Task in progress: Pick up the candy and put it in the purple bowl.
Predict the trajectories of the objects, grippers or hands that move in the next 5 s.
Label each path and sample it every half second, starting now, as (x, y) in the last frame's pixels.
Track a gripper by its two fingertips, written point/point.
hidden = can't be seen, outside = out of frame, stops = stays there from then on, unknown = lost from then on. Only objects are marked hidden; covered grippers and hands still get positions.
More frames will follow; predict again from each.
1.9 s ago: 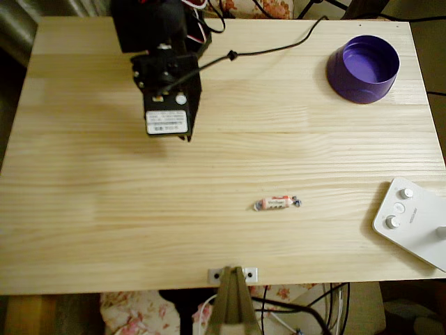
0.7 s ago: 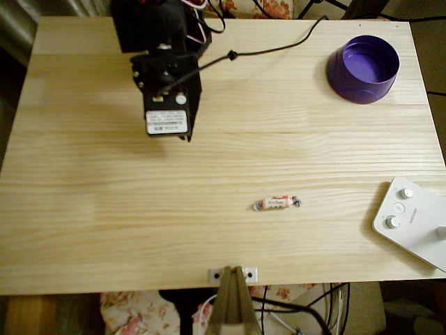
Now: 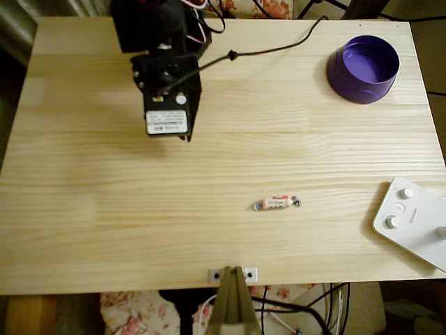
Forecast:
gripper: (187, 141)/(187, 141) (187, 141)/(187, 141) (187, 141)/(187, 141) (187, 142)/(181, 142) (167, 138)/(167, 138) (174, 120)/(171, 121) (226, 167)/(222, 175) (264, 174)/(256, 200) (269, 185)/(262, 213) (269, 189)/(262, 222) (266, 192)/(259, 224)

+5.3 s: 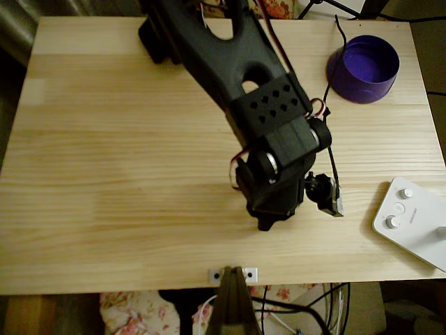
wrapped candy: hidden hidden hidden hidden hidden (292, 141) (346, 82) (401, 23) (377, 53) (365, 68) (365, 68)
gripper: (266, 195)/(259, 226) (271, 197)/(265, 216) (272, 199)/(270, 208) (273, 199)/(269, 207) (270, 186)/(265, 193) (281, 123)/(276, 132) (367, 32)/(367, 41) (399, 17)/(401, 25) (388, 33)/(391, 51) (379, 46)/(382, 67) (378, 46)/(378, 46)

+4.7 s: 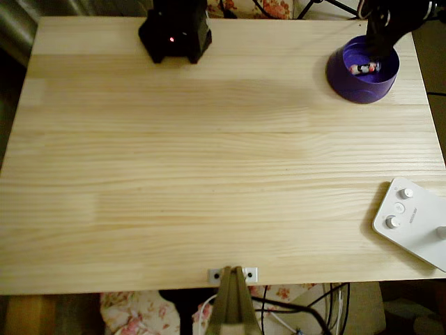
gripper: (374, 49)/(375, 54) (373, 47)/(373, 47) (326, 67)/(326, 67) (255, 102)/(255, 102) (161, 124)/(161, 124) (137, 116)/(137, 116) (145, 122)/(145, 122) stops

